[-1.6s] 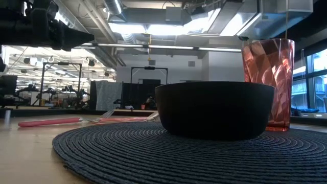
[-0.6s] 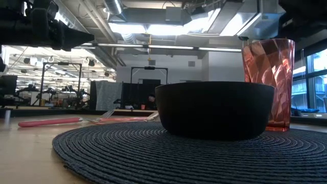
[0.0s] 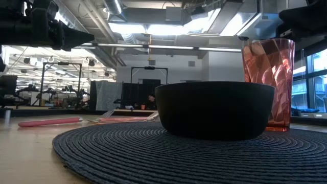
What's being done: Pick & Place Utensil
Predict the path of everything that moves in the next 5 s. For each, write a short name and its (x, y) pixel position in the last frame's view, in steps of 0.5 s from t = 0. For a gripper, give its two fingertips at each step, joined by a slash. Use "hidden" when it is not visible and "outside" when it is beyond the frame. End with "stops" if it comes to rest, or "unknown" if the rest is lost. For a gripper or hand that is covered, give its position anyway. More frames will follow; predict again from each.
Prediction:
black bowl: (215, 110) (215, 110) (215, 110) (215, 110) (215, 110) (215, 110) (215, 110) (216, 110) (212, 110) (209, 110) (206, 110)
robot's left gripper: (95, 38)/(95, 38) (95, 38)/(95, 38) (95, 39)/(95, 39) (114, 57)/(114, 57) (143, 75)/(143, 75) (141, 104)/(144, 105) (139, 116)/(144, 118) (142, 122)/(147, 124) stops
robot's right gripper: (284, 21)/(284, 21) (283, 29)/(282, 29) (283, 31)/(282, 31) (283, 26)/(282, 26) stops

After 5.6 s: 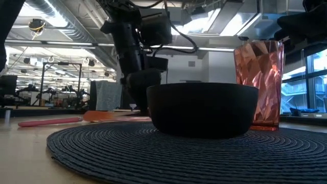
orange-handled spoon: (132, 113) (129, 103) (144, 84) (159, 64) (163, 77) (161, 83) (162, 86) (165, 95) (168, 103) stops
black bowl: (202, 109) (202, 109) (202, 109) (202, 109) (217, 110) (217, 110) (217, 110) (215, 110) stops
robot's left gripper: (145, 112)/(145, 112) (141, 101)/(141, 101) (157, 52)/(157, 52) (166, 63)/(166, 64) (165, 73)/(165, 73) (166, 79)/(165, 79) (166, 81)/(165, 82) (170, 77)/(163, 81) (167, 70)/(162, 76) (146, 101)/(142, 104) (155, 100)/(150, 108)

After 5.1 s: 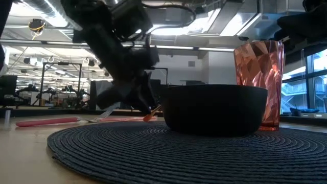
orange-handled spoon: (168, 103) (168, 103) (170, 104) (170, 104) (172, 105) (172, 104) (178, 105) stops
robot's left gripper: (155, 105)/(150, 113) (157, 109)/(155, 115) (157, 112)/(156, 114) (161, 108)/(159, 113) (162, 110)/(159, 116) (165, 109)/(163, 114) (166, 109)/(166, 109) (165, 105)/(165, 105) (160, 109)/(156, 117) (169, 105)/(165, 115) (178, 113)/(173, 124)

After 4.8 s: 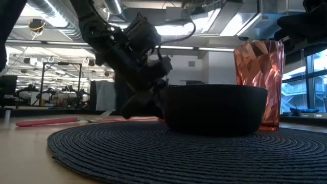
orange-handled spoon: (178, 106) (178, 105) (176, 93) (168, 55) (150, 26) (151, 44) (163, 69) (159, 87) (163, 94) (169, 98) (169, 98)
black bowl: (214, 109) (212, 110) (206, 110) stops
robot's left gripper: (176, 109)/(170, 120) (174, 116)/(173, 117) (171, 103)/(171, 103) (158, 62)/(158, 62) (128, 41)/(128, 41) (114, 64)/(114, 64) (140, 69)/(140, 69) (129, 80)/(129, 80) (132, 82)/(132, 79) (157, 41)/(157, 31) outside

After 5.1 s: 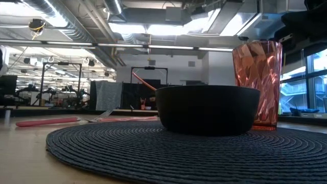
robot's left gripper: outside (128, 9)/(128, 9) (122, 14)/(122, 14) (107, 15)/(107, 15) (109, 21)/(109, 21) (110, 23)/(110, 23) (113, 46)/(113, 46) (141, 80)/(142, 79) (139, 103)/(144, 105) (136, 114)/(143, 116) (137, 121)/(143, 123)

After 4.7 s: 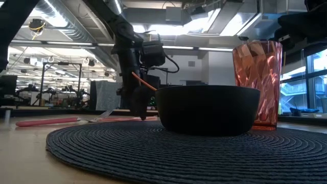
pink straw: (131, 119) (131, 119) (132, 118) (150, 80) (179, 18) (205, 2) (210, 3) (209, 7) (203, 13) (202, 15) (200, 17)
robot's left gripper: (137, 118)/(144, 120) (139, 122)/(143, 123) (150, 118)/(150, 118) (164, 77)/(164, 77) outside outside outside outside outside outside outside
robot's right gripper: (284, 26)/(282, 27) (284, 24)/(282, 25) (284, 24)/(282, 25) (284, 24)/(283, 25) (284, 21)/(283, 22) (291, 1)/(284, 6) outside outside outside outside outside

